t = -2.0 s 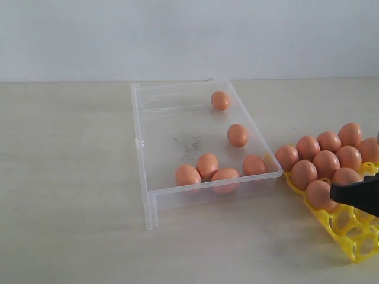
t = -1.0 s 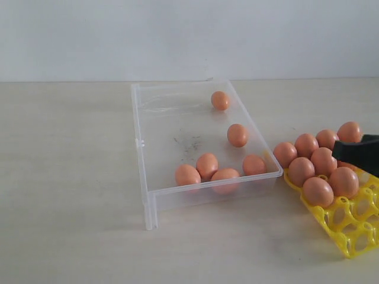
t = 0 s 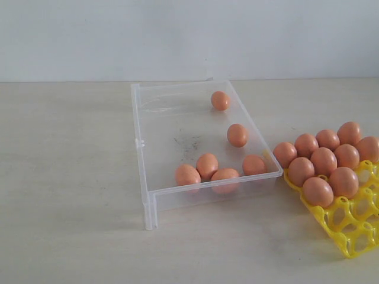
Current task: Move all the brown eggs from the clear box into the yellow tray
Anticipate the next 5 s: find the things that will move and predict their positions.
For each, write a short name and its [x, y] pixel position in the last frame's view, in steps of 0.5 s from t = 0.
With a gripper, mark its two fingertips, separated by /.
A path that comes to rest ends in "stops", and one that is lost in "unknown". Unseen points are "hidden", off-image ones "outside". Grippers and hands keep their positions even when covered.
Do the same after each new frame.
brown egg: [188, 177] [188, 177] [188, 177] [188, 177] [188, 177] [188, 177] [188, 177] [188, 177] [188, 177] [188, 177] [204, 175]
brown egg: [207, 166] [207, 166] [207, 166] [207, 166] [207, 166] [207, 166] [207, 166] [207, 166] [207, 166] [207, 166] [223, 164]
clear plastic box: [201, 149] [201, 149] [201, 149] [201, 149] [201, 149] [201, 149] [201, 149] [201, 149] [201, 149] [201, 149] [216, 147]
robot's right gripper: outside outside outside [373, 65]/[373, 65] [368, 76]/[368, 76] [325, 141]/[325, 141] [319, 71]/[319, 71] [283, 107]/[283, 107] [205, 113]/[224, 110] [211, 125]/[235, 124] [226, 142]/[247, 139]

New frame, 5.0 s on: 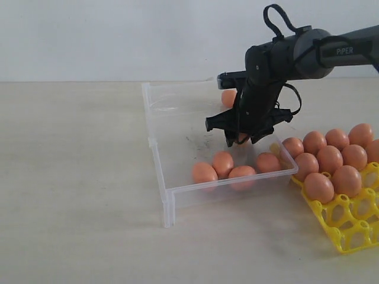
brown egg: [242, 133] [243, 132] [245, 132] [244, 128] [234, 116] hidden hidden hidden hidden hidden hidden
brown egg: [204, 175] [201, 176] [207, 173] [210, 172] [210, 172] [210, 172] [210, 172] [210, 172] [205, 171] [192, 168] [179, 166]
brown egg: [223, 164] [224, 164] [228, 162] [230, 162] [230, 162] [230, 162] [230, 162] [230, 162] [225, 161] [215, 160] [204, 159]
clear plastic box: [216, 147] [216, 147] [220, 145] [223, 144] [223, 144] [223, 144] [223, 144] [223, 144] [218, 144] [205, 143] [193, 142]
yellow egg tray: [348, 194] [348, 194] [351, 193] [352, 193] [352, 193] [352, 193] [352, 193] [352, 193] [346, 189] [329, 178] [312, 167]
robot's right gripper: [226, 142]/[247, 139] [225, 141]/[247, 136] [220, 133]/[249, 130] [231, 128]/[251, 129] [226, 121]/[244, 119] [240, 90]/[260, 89] outside outside outside [359, 151]/outside [307, 143]/[328, 150]

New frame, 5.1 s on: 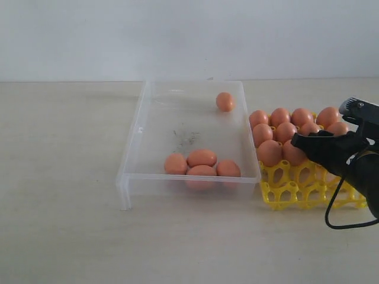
brown egg: [176, 166] [182, 163] [188, 160] stops
brown egg: [202, 159] [212, 152] [221, 146] [225, 144] stops
robot's right gripper: [303, 143]/[324, 149] [300, 143]/[321, 149] [292, 144]/[326, 150] [304, 108]/[338, 113] [318, 161]/[319, 161] [312, 169]/[312, 169] [303, 146]/[304, 146] [265, 105]/[265, 105] [205, 111]/[211, 107] [181, 151]/[207, 138] [170, 151]/[201, 152]

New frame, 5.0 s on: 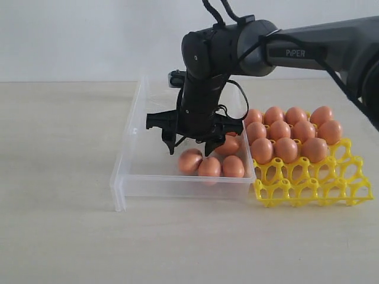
brown egg: [190, 162] [181, 146] [168, 128] [187, 111] [242, 112] hidden hidden hidden hidden hidden hidden
robot's right gripper: [170, 151]/[201, 152] [179, 158]/[200, 159] [147, 128]/[166, 123] [147, 86]/[168, 78] [293, 133]/[321, 131] [352, 132]/outside [335, 139]/[361, 142] [328, 133]/[352, 136] [324, 135]/[347, 137] [320, 136]/[345, 138] [318, 125]/[349, 127]

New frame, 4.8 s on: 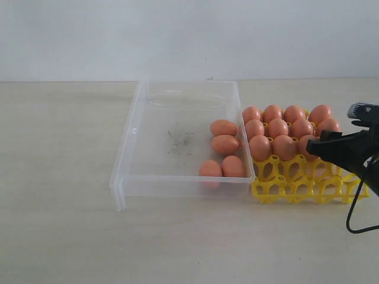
robot's right gripper: [317, 136]/[347, 138] [326, 100]/[359, 102] [351, 121]/[351, 121] [342, 138]/[342, 138] [336, 171]/[336, 171] [358, 107]/[358, 107] [275, 78]/[275, 78] [209, 93]/[216, 89] [231, 142]/[237, 123] [213, 148]/[214, 119] [212, 160]/[218, 135]

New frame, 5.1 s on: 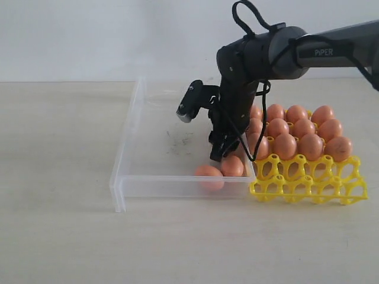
brown egg: [228, 146] [212, 112] [175, 81] [231, 107] [282, 143] [279, 143] [268, 156] [268, 157] [265, 157] [260, 158] [264, 158]
robot's right gripper: [219, 153]/[226, 135] [183, 113]/[201, 106] [134, 83]/[156, 75] [202, 104]/[226, 101] [270, 161]/[297, 161] [265, 139]/[288, 146] [250, 161]/[274, 169] [250, 158]/[273, 166] [240, 154]/[262, 161] [243, 158]/[267, 163] [248, 161]/[273, 165]

